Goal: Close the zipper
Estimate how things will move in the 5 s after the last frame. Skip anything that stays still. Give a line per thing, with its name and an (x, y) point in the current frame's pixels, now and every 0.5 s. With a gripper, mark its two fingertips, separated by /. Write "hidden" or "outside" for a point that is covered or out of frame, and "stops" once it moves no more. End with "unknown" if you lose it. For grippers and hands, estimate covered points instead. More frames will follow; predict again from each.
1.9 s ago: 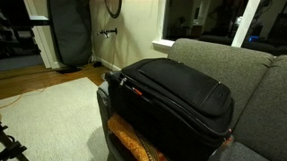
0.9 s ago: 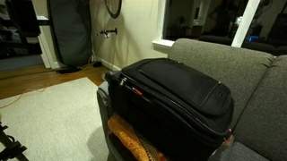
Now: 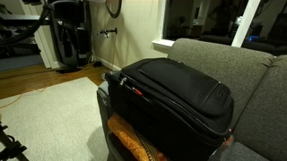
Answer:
gripper: (82, 65)/(70, 58) (86, 66)/(74, 58) (106, 68)/(93, 61) (115, 72)/(102, 65) (117, 75)/(103, 68) (122, 82)/(109, 75) (130, 82)/(115, 77) (129, 87)/(116, 81) (127, 87)/(115, 80) (128, 86)/(117, 80) (128, 87)/(120, 82)

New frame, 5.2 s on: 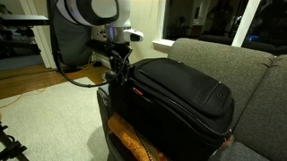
silver zipper pull: (123, 82) (125, 83) (127, 84) (130, 86) (137, 89) (151, 97) (168, 107) (187, 120) (194, 124) (201, 128) (202, 128)
gripper: (127, 85)/(120, 82) (125, 84)/(123, 83) (127, 85)/(124, 83) (132, 89)/(131, 88) (139, 92)/(138, 92) (153, 100)/(152, 99) (168, 109)/(167, 108) (188, 122)/(187, 121) (202, 133)/(200, 132) (194, 131)/(181, 120) (159, 122)/(141, 104)

